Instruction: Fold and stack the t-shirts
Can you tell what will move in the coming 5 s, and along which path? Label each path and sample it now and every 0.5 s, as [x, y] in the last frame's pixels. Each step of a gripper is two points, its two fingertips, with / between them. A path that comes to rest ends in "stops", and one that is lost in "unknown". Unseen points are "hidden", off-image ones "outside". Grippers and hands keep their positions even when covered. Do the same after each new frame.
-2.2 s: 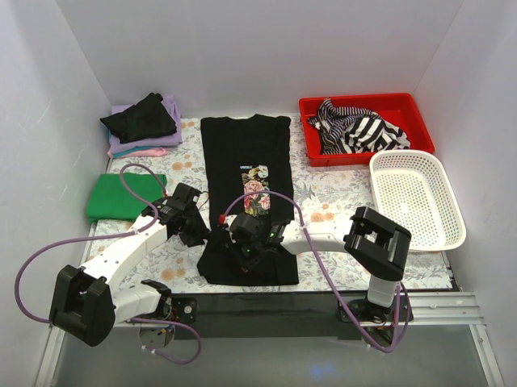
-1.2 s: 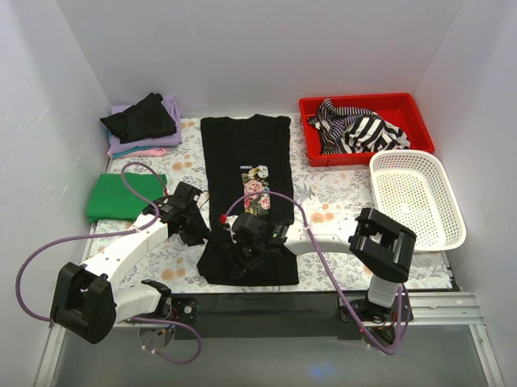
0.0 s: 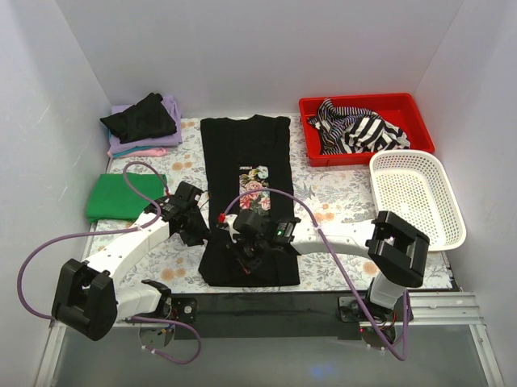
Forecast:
black t-shirt with floral print: [248, 202] [250, 206] [250, 206] [250, 206] [250, 206] [250, 206] [250, 206] [251, 206] [251, 208] stops
robot's left gripper: [203, 242]/[209, 239] [203, 243]/[209, 240] [207, 246]/[221, 238] [208, 263]/[221, 253] [207, 274]/[218, 264] [204, 284]/[216, 275] [206, 285]/[217, 276] [220, 280]/[223, 277] [219, 285]/[220, 284] [217, 286]/[219, 284] [211, 293]/[218, 289]
robot's right gripper: [234, 275]/[234, 275] [249, 283]/[259, 276] [281, 247]/[299, 240] [299, 262]/[317, 258] [288, 272]/[304, 268] [288, 273]/[304, 270] [289, 276]/[304, 274] [291, 277]/[297, 277] [298, 279]/[298, 279] [298, 281]/[298, 281] [294, 283]/[308, 280]

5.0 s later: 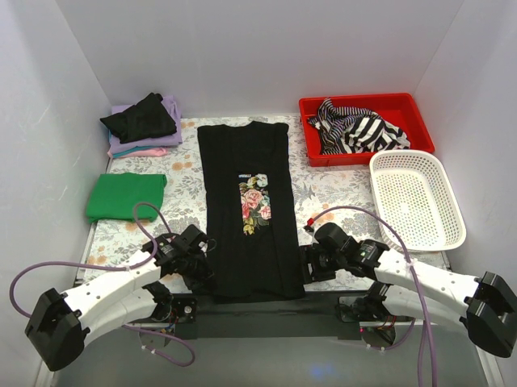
black t-shirt with floral print: [250, 212] [250, 212] [249, 207] [247, 200] [246, 191] [247, 183] [248, 179] stops
robot's left gripper: [212, 291]/[218, 287] [210, 299]/[217, 295] [220, 288]/[222, 287] [224, 271]/[226, 270] [220, 237]/[222, 236] [219, 208]/[221, 207] [214, 196]/[216, 195] [205, 187]/[215, 182] [213, 187]/[222, 182] [224, 209]/[233, 205] [229, 196]/[237, 192]
robot's right gripper: [293, 282]/[308, 280] [290, 283]/[304, 282] [293, 283]/[293, 283] [282, 256]/[282, 256] [288, 233]/[288, 233] [286, 207]/[286, 207] [287, 194]/[287, 194] [289, 177]/[298, 176] [275, 190]/[284, 188] [272, 210]/[280, 207] [270, 200]/[279, 198]

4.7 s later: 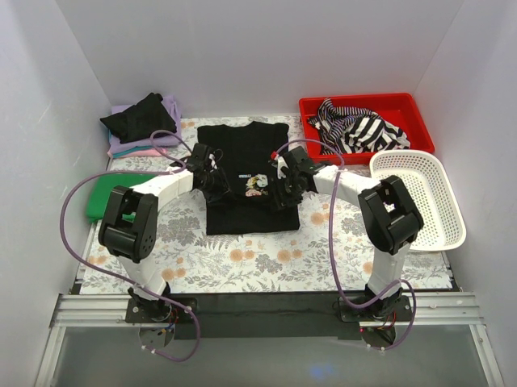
robot's left gripper: [227, 203]/[235, 199] [226, 194]/[235, 190] [213, 188]/[221, 184] [215, 179]/[223, 174] [221, 195]/[229, 191] [212, 190]/[222, 185] [197, 220]/[216, 206] [203, 228]/[220, 215] [213, 235]/[220, 229] [219, 231]/[221, 229] [208, 232]/[220, 221]
robot's right gripper: [271, 211]/[279, 208] [268, 183]/[277, 181] [273, 161]/[283, 158] [278, 180]/[288, 177] [272, 183]/[281, 182] [274, 175]/[285, 173] [293, 197]/[307, 193] [291, 220]/[304, 219] [284, 220]/[291, 221] [282, 223]/[284, 223] [280, 223]/[284, 223]

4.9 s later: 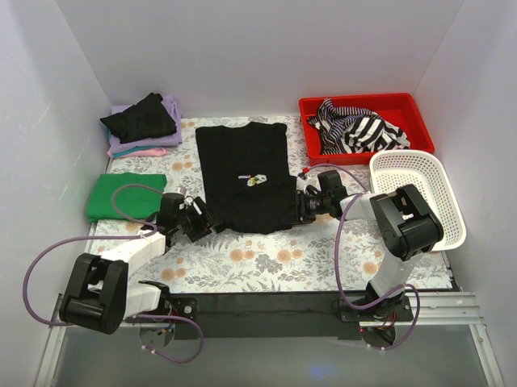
black t-shirt with floral print: [247, 177] [247, 178] [246, 182] [250, 198] [253, 210] [252, 208] [252, 202] [251, 196] [250, 193] [250, 191] [249, 188]
robot's left gripper: [210, 231]/[222, 221] [209, 229]/[220, 219] [215, 227]/[216, 226] [215, 236]/[216, 234] [208, 250]/[209, 248] [215, 218]/[216, 217] [219, 179]/[221, 178] [217, 174]/[218, 173] [209, 174]/[216, 169] [200, 151]/[207, 145] [230, 173]/[235, 168]
robot's right gripper: [280, 223]/[284, 223] [280, 223]/[284, 223] [283, 224]/[283, 224] [292, 234]/[292, 234] [292, 266]/[292, 266] [286, 217]/[286, 217] [288, 199]/[288, 199] [282, 179]/[282, 179] [279, 170]/[288, 169] [282, 147]/[295, 145] [259, 171]/[270, 168]

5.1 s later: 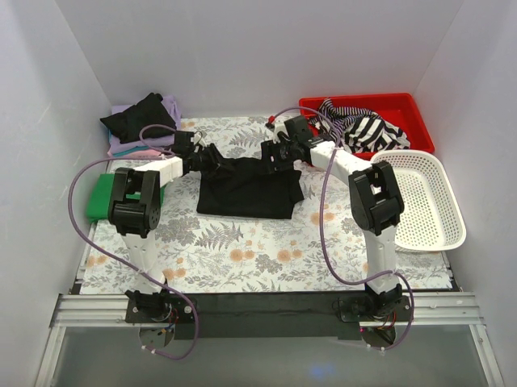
black t-shirt with floral print: [249, 188] [250, 184] [249, 180] [249, 178] [249, 178] [248, 177] stops
robot's left gripper: [230, 175]/[235, 170] [233, 164]/[237, 160] [228, 156]/[233, 153] [211, 136]/[219, 134] [208, 156]/[216, 154] [212, 155]/[214, 154] [212, 138]/[213, 137] [197, 142]/[205, 140] [195, 153]/[203, 149] [202, 169]/[209, 165] [203, 171]/[210, 167]
robot's right gripper: [259, 173]/[270, 169] [260, 164]/[271, 161] [268, 155]/[280, 153] [260, 154]/[273, 150] [242, 184]/[253, 178] [243, 185]/[254, 180] [241, 184]/[252, 179] [241, 183]/[252, 177] [265, 183]/[283, 176] [279, 188]/[298, 182] [278, 190]/[297, 184]

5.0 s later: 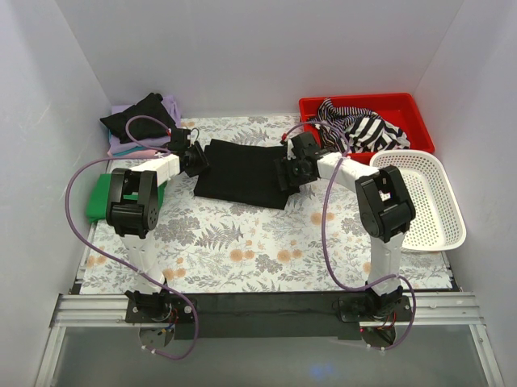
black t-shirt with floral print: [245, 175] [249, 179] [253, 183] [257, 187] [259, 189] [260, 190] [261, 191] [259, 191] [257, 191] stops
robot's left gripper: [203, 171]/[210, 167] [203, 171]/[211, 167] [203, 171]/[211, 167] [206, 185]/[213, 181] [226, 179]/[233, 175] [233, 181]/[240, 177] [232, 185]/[239, 182] [230, 184]/[236, 180] [222, 183]/[231, 178] [198, 184]/[218, 174] [207, 188]/[227, 178]
robot's right gripper: [279, 189]/[298, 183] [267, 190]/[282, 186] [262, 190]/[262, 190] [291, 203]/[291, 203] [296, 193]/[311, 191] [297, 201]/[311, 200] [291, 201]/[303, 200] [296, 204]/[296, 204] [298, 191]/[309, 191] [298, 195]/[309, 194] [298, 196]/[308, 195]

